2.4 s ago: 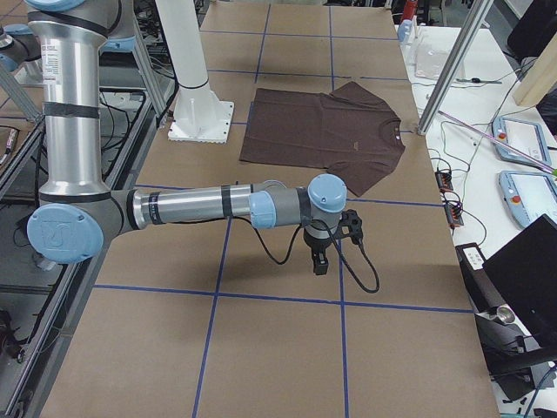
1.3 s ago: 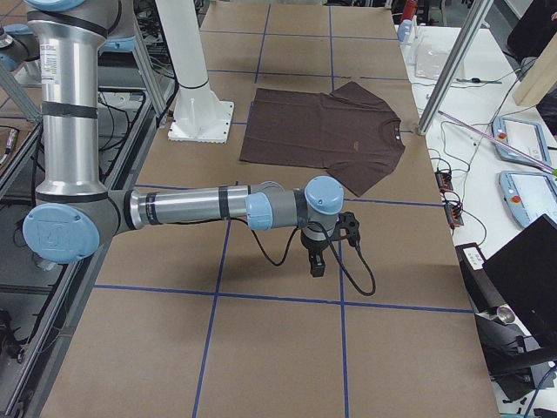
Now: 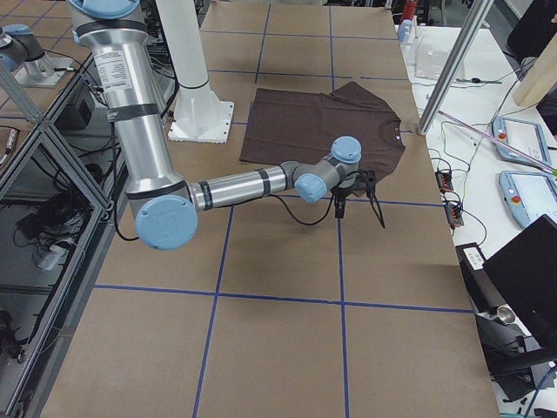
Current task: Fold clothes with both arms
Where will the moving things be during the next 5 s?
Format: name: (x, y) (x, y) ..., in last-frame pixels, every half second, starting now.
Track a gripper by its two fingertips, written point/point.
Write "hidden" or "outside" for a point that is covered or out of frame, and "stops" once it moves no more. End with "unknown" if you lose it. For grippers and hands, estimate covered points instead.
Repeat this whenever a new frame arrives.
robot's left gripper: outside outside outside outside outside outside outside outside outside outside outside/(322, 1)
robot's right gripper: (340, 193)/(339, 214) (356, 180)/(352, 198) (357, 183)/(354, 198) (359, 186)/(356, 198) (359, 188)/(357, 197) (359, 191)/(359, 192) (359, 170)/(359, 170) (364, 155)/(364, 155) (369, 149)/(368, 150) (366, 136)/(363, 149) (358, 133)/(354, 151)

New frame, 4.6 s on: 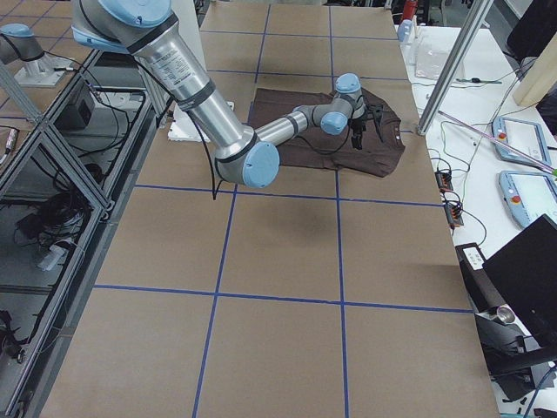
robot's left gripper: outside (328, 2)/(326, 7) (341, 32)/(342, 39) (349, 59)/(351, 67) (352, 71)/(354, 79) (351, 76)/(352, 83) (350, 78)/(351, 85) (350, 79)/(351, 85) stops
robot's right gripper: (364, 133)/(360, 149) (358, 133)/(354, 152) (357, 134)/(353, 153) (351, 133)/(347, 153) stops

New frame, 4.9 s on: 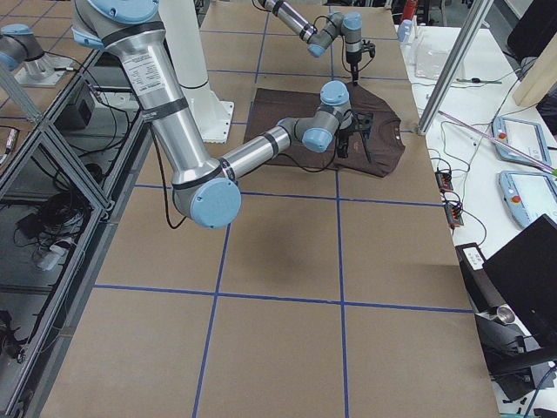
robot's left gripper: (354, 81)/(354, 85) (355, 83)/(355, 83) (360, 87)/(360, 87) (361, 97)/(361, 98) (361, 103)/(362, 103) (355, 101)/(357, 105) (340, 95)/(344, 100) (325, 87)/(328, 90) stops
robot's right gripper: (350, 136)/(345, 156) (350, 136)/(345, 157) (350, 133)/(345, 153) (348, 129)/(344, 150) (347, 131)/(343, 152) (344, 131)/(338, 151) (309, 123)/(300, 139) (265, 131)/(255, 143) (252, 152)/(242, 161) (247, 157)/(238, 165) (244, 158)/(239, 163)

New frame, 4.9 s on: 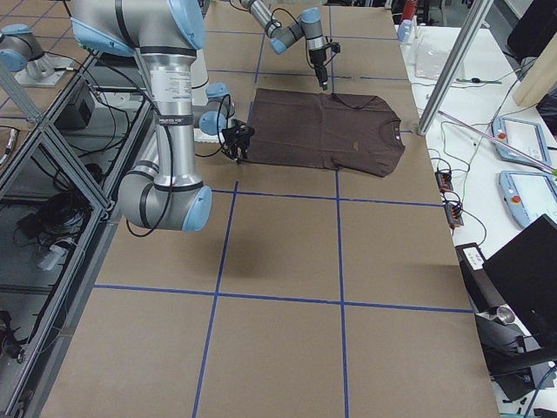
robot's left gripper: (322, 87)/(325, 90) (322, 87)/(325, 90) (316, 84)/(320, 87) (281, 78)/(285, 82) (257, 86)/(261, 91) (257, 86)/(260, 91) (257, 86)/(260, 91) (257, 87)/(259, 91) (258, 89)/(258, 89) (258, 88)/(258, 88) (255, 82)/(256, 83)
robot's right gripper: (245, 158)/(239, 163) (243, 158)/(240, 161) (242, 155)/(242, 155) stops

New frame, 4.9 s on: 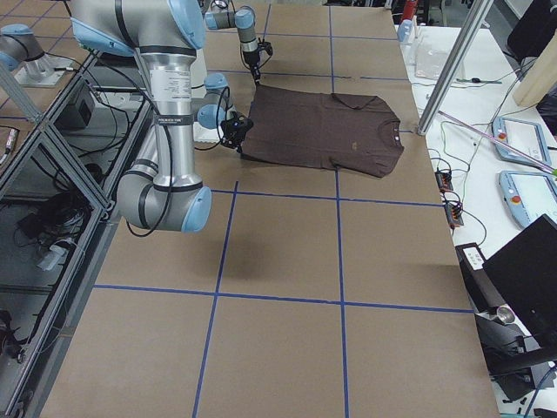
dark brown T-shirt: (321, 131) (310, 127) (305, 125) (315, 125) (326, 126) (331, 127) (335, 127) stops
robot's left gripper: (257, 84)/(257, 84) (240, 80)/(240, 80) (230, 75)/(230, 75) (261, 67)/(261, 67) (300, 67)/(300, 67) (332, 75)/(332, 75) (341, 82)/(341, 82) (343, 82)/(343, 82) (343, 82)/(343, 82) (342, 81)/(344, 83) (335, 82)/(338, 85)
robot's right gripper: (239, 152)/(239, 153) (233, 152)/(233, 152) (233, 143)/(233, 144) (267, 131)/(267, 131) (310, 138)/(310, 139) (346, 147)/(346, 147) (360, 152)/(360, 153) (367, 150)/(367, 151) (368, 151)/(368, 151) (367, 146)/(365, 151) (346, 134)/(340, 151)

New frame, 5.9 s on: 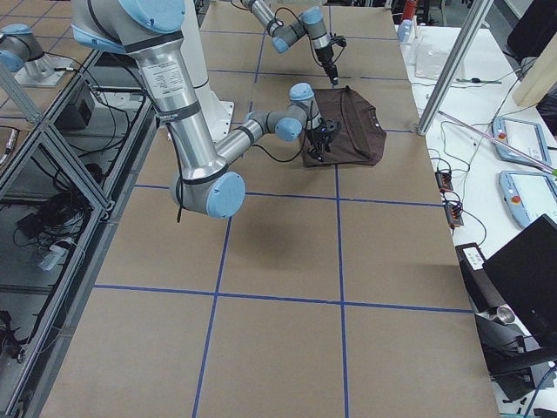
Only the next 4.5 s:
dark brown T-shirt: (339, 127) (339, 127) (339, 127) (339, 127) (338, 127) (336, 127) (319, 132) (291, 141) (269, 148) (269, 148)
robot's left gripper: (333, 83)/(336, 85) (333, 82)/(336, 84) (333, 82)/(336, 84) (334, 80)/(337, 82) (335, 78)/(338, 80) (335, 77)/(337, 78) (334, 75)/(336, 77) (319, 75)/(323, 75) (293, 86)/(297, 87) (281, 92)/(286, 94)
robot's right gripper: (328, 152)/(322, 162) (318, 158)/(311, 166) (312, 161)/(306, 169) (310, 163)/(306, 167) (308, 160)/(308, 161) (287, 152)/(286, 152) (232, 145)/(232, 145) (208, 143)/(205, 146) (237, 133)/(223, 144) (255, 132)/(241, 145)

